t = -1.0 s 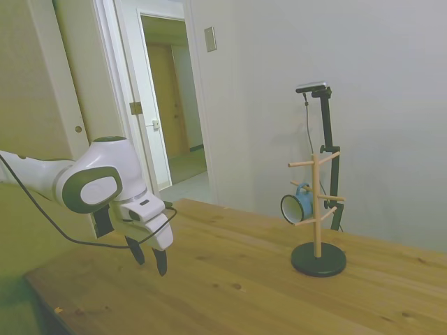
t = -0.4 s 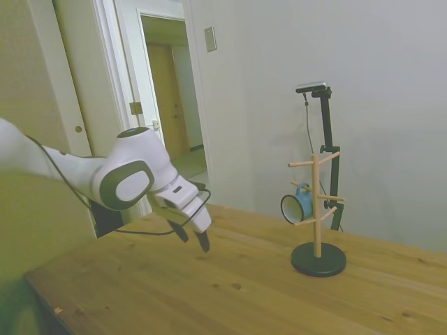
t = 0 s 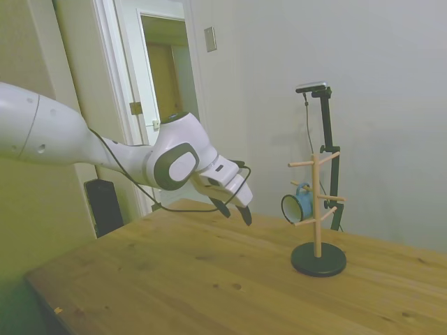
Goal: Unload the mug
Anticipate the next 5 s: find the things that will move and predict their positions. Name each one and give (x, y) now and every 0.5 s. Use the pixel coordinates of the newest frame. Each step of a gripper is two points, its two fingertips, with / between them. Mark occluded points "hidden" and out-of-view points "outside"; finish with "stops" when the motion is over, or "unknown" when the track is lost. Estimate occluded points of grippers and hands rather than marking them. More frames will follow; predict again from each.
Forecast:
blue enamel mug: (298, 206) (298, 206) (298, 206) (298, 206) (298, 206) (298, 206) (299, 206) (298, 204) (295, 199) (287, 194) (263, 194)
gripper: (249, 223)/(230, 215) (260, 217)/(242, 209) (281, 214)/(265, 206) (290, 206)/(274, 199) (303, 210)/(288, 202) (301, 211)/(287, 203) (296, 209)/(289, 205) (292, 205)/(291, 204) (288, 197)/(288, 197) (281, 191)/(281, 191) (266, 181)/(266, 181)

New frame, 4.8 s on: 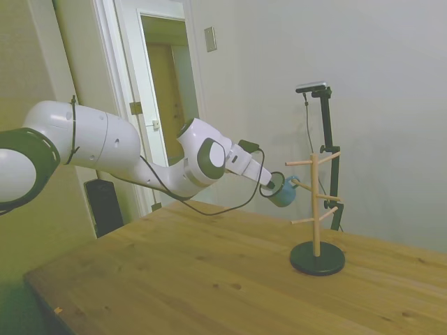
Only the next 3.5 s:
blue enamel mug: (279, 190) (238, 201) (230, 221) (223, 242) (217, 259) stops
gripper: (274, 187)/(274, 187) (237, 194)/(237, 194) (194, 220)/(194, 220) (197, 246)/(197, 246) (208, 254)/(208, 254) stops

